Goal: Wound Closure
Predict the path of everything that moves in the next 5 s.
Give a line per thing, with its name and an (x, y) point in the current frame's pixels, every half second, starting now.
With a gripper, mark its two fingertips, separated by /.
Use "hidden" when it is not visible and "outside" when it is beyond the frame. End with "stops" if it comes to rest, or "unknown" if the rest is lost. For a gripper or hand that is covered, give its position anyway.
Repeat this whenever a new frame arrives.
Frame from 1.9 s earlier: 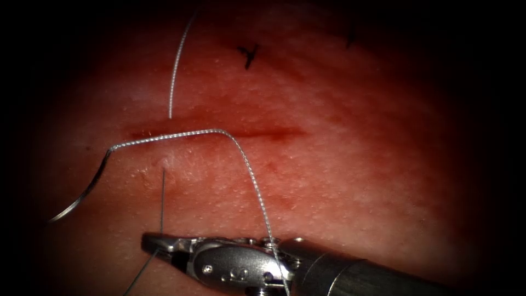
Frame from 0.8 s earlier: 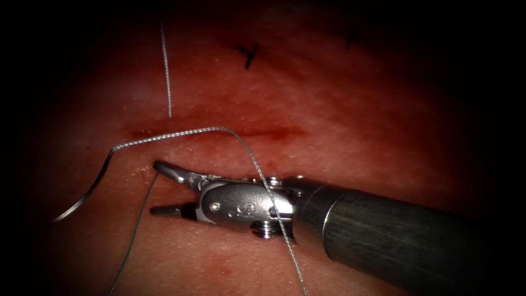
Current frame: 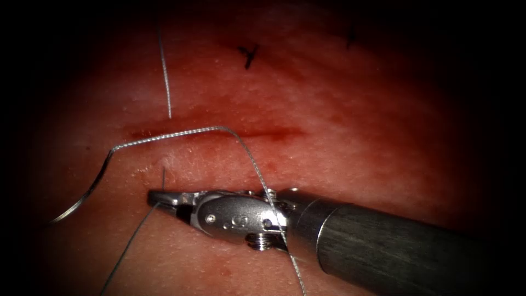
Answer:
right gripper: (150, 194)/(148, 201) (133, 246)/(131, 261) (139, 189)/(138, 231) (146, 153)/(144, 199) (150, 170)/(149, 178) (122, 270)/(121, 280) (138, 193)/(140, 243) (146, 165)/(145, 180) (132, 221)/(131, 230) (122, 257)/(123, 282) (128, 213)/(131, 260)

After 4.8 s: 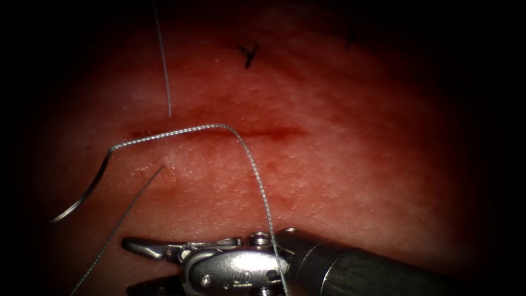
curved suture needle: (86, 192) (86, 192) (85, 190) (84, 189) (84, 188) (84, 188) (83, 183) (84, 179) (77, 149) (70, 119) (64, 95)
braided suture thread: (186, 150) (185, 150) (184, 149) (184, 148) (184, 147) (184, 147) (184, 144) (187, 166) (197, 167) (207, 168) (215, 169)
left gripper: (50, 219)/(51, 224) (51, 219)/(52, 224) (48, 217)/(49, 222) (47, 216)/(48, 221) (47, 216)/(48, 221) (48, 216)/(48, 221) (45, 211)/(46, 216) (48, 206)/(48, 211) (47, 175)/(48, 180) (46, 144)/(48, 149) (46, 119)/(48, 124)
right gripper: (123, 243)/(128, 290) (136, 169)/(135, 215) (140, 177)/(139, 193) (106, 252)/(107, 262) (118, 213)/(120, 245) (146, 153)/(148, 201) (153, 178)/(152, 186) (108, 274)/(109, 284) (138, 202)/(130, 218) (168, 131)/(150, 153) (189, 75)/(165, 100)

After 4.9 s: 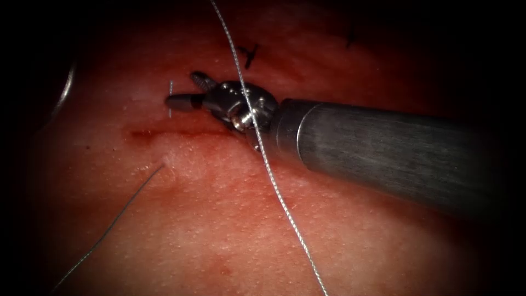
curved suture needle: (64, 95) (64, 95) (64, 96) (64, 95) (70, 87) (100, 62) (120, 95) stops
braided suture thread: (215, 169) (214, 169) (212, 168) (214, 164) (212, 161) (207, 155) (205, 150) stops
left gripper: (46, 119)/(48, 124) (46, 120)/(48, 125) (46, 121)/(48, 126) (46, 120)/(48, 125) (50, 113)/(52, 118) (73, 89)/(74, 94) (97, 119)/(92, 131) (78, 161)/(61, 212) (75, 177)/(90, 240) (82, 216)/(90, 251) (95, 239)/(96, 252)
right gripper: (192, 74)/(166, 101) (175, 79)/(162, 94) (161, 77)/(158, 83) (159, 54)/(154, 62) (193, 48)/(177, 67) (296, 55)/(273, 90) (309, 49)/(282, 88) (299, 50)/(272, 89) (288, 53)/(261, 93) (276, 60)/(250, 102) (249, 82)/(231, 130)

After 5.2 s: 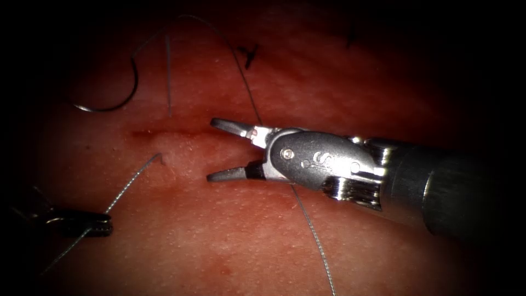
braided suture thread: (205, 148) (204, 145) (205, 144) (205, 144) (205, 143) (205, 143) (205, 140) (203, 133) stops
left gripper: (111, 219)/(112, 231) (133, 182)/(133, 195) (134, 150)/(137, 206) (119, 140)/(128, 241) (101, 176)/(113, 261) (100, 202)/(108, 244) (94, 197)/(95, 210) (85, 160)/(86, 173) (81, 146)/(83, 159) (88, 144)/(90, 156) (118, 132)/(121, 141)
right gripper: (211, 123)/(207, 178) (161, 119)/(163, 171) (150, 123)/(152, 154) (160, 126)/(160, 135) (171, 120)/(171, 129) (173, 120)/(173, 129) (172, 113)/(170, 144) (187, 104)/(185, 142) (205, 93)/(205, 102) (177, 76)/(177, 84) (149, 104)/(149, 113)

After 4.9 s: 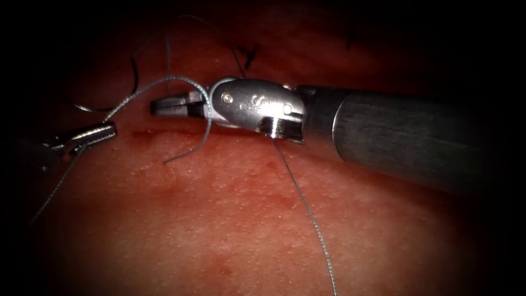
braided suture thread: (202, 129) (204, 136) (205, 144) (204, 147) (202, 138) (200, 135) stops
left gripper: (113, 124)/(117, 133) (131, 154)/(134, 163) (148, 183)/(150, 192) (136, 183)/(138, 194) (131, 129)/(131, 143) (148, 111)/(148, 124) (164, 92)/(164, 104) (168, 88)/(168, 99) (169, 87)/(168, 98) (169, 87)/(169, 96) (159, 97)/(158, 107)
right gripper: (151, 104)/(151, 113) (142, 106)/(142, 115) (132, 108)/(132, 117) (127, 120)/(127, 128) (125, 130)/(125, 138) (120, 142)/(120, 150) (116, 154)/(116, 163) (116, 148)/(117, 168) (117, 138)/(120, 172) (118, 129)/(122, 175) (127, 120)/(132, 167)

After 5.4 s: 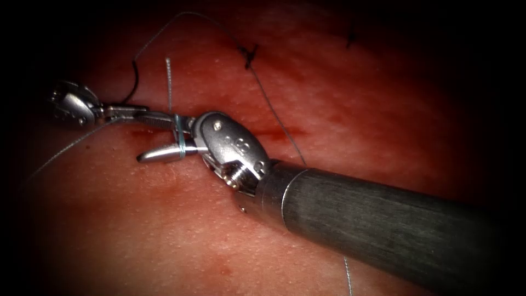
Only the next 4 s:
braided suture thread: (205, 133) (205, 136) (205, 139) (205, 138) (205, 136) (205, 136) (204, 132) (203, 125) (201, 119)
left gripper: (149, 109)/(148, 117) (151, 123)/(152, 132) (155, 136)/(157, 144) (161, 130)/(163, 138) (165, 117)/(167, 125) (162, 120)/(163, 129) outside outside outside
right gripper: (134, 116)/(138, 160) (148, 99)/(144, 138) (158, 89)/(146, 124) (166, 82)/(147, 112) (174, 73)/(150, 101) (172, 79)/(164, 90) (164, 96)/(160, 102) (156, 115)/(151, 120) (147, 133)/(141, 138)

